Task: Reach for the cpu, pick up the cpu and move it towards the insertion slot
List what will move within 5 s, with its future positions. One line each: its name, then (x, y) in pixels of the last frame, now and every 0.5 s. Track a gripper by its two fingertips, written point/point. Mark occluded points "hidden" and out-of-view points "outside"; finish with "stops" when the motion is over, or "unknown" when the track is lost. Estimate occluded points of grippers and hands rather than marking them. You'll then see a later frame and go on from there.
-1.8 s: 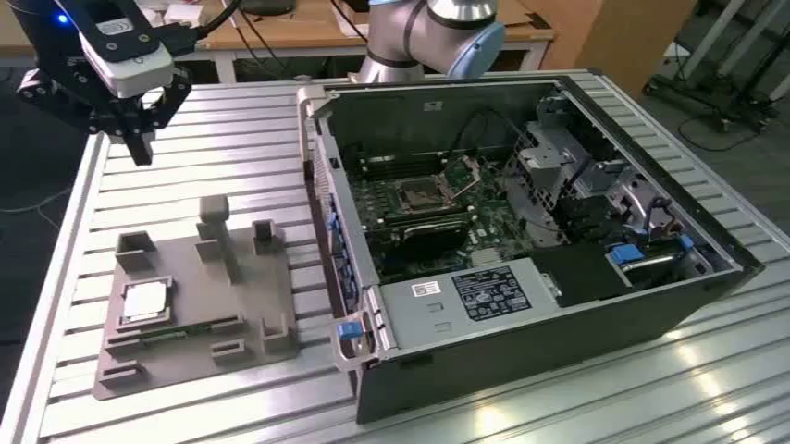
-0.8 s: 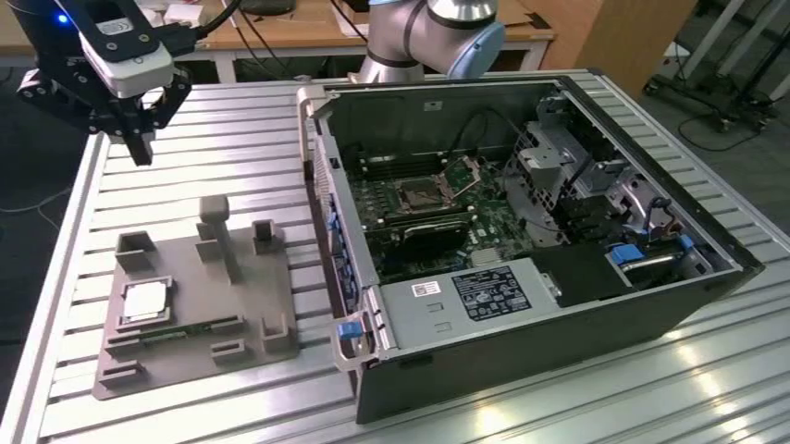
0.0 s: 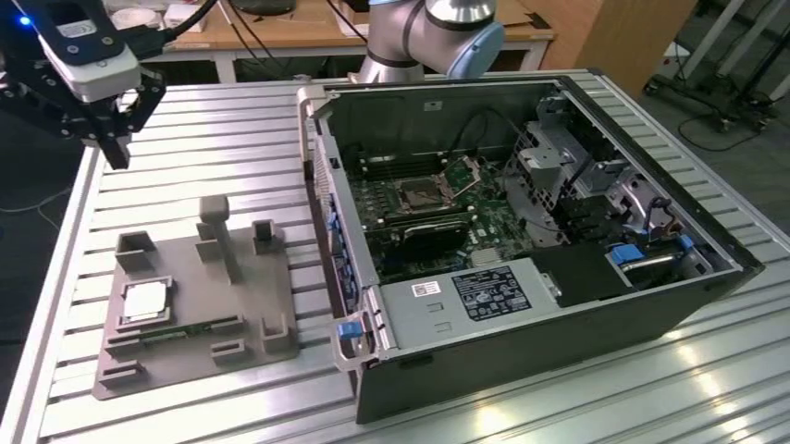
gripper: (167, 217)/(167, 218) (169, 232)/(165, 233) (179, 239)/(155, 242) (177, 243)/(133, 250) (183, 251)/(118, 261) (185, 258)/(112, 269) (182, 265)/(109, 276) (183, 273)/(110, 284) (184, 280)/(113, 291) (186, 284)/(115, 297) (188, 288)/(118, 303)

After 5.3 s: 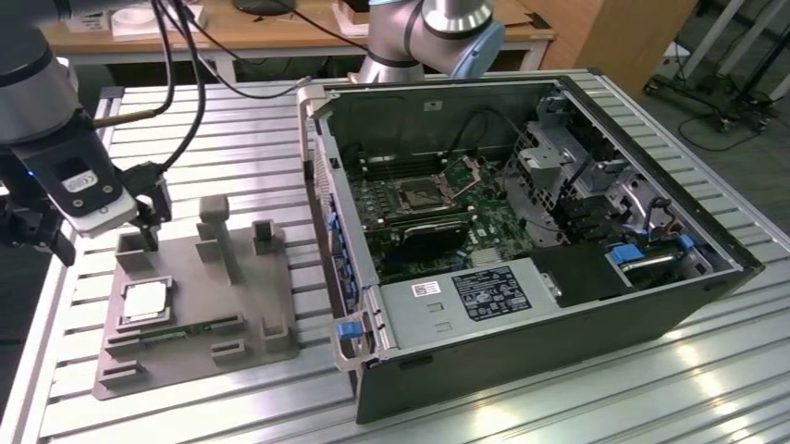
gripper: (189, 292)/(119, 307) (190, 297)/(122, 312) (192, 304)/(124, 318) (193, 310)/(126, 325) (195, 314)/(129, 329) (196, 318)/(131, 333) (198, 321)/(134, 336) (200, 325)/(137, 339) (203, 329)/(141, 342) (204, 332)/(143, 345) (205, 335)/(145, 349)

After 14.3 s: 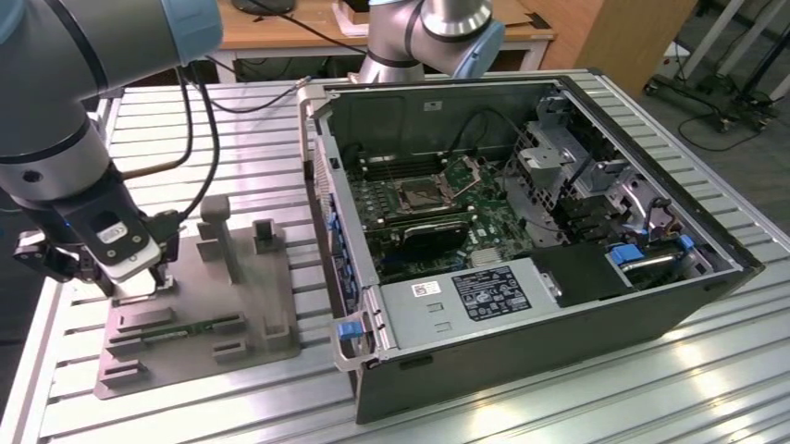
silver CPU in gray carrier: (135, 281) (134, 280) (133, 279) (132, 277) (131, 277) (130, 275) (128, 273) (126, 270) (124, 268) stops
gripper: (190, 323)/(149, 332) (189, 322)/(148, 331) (189, 321)/(148, 330) (189, 321)/(148, 330) (188, 320)/(147, 329) (188, 318)/(146, 327) (186, 315)/(144, 324) (186, 313)/(143, 322) (185, 311)/(142, 320) stops

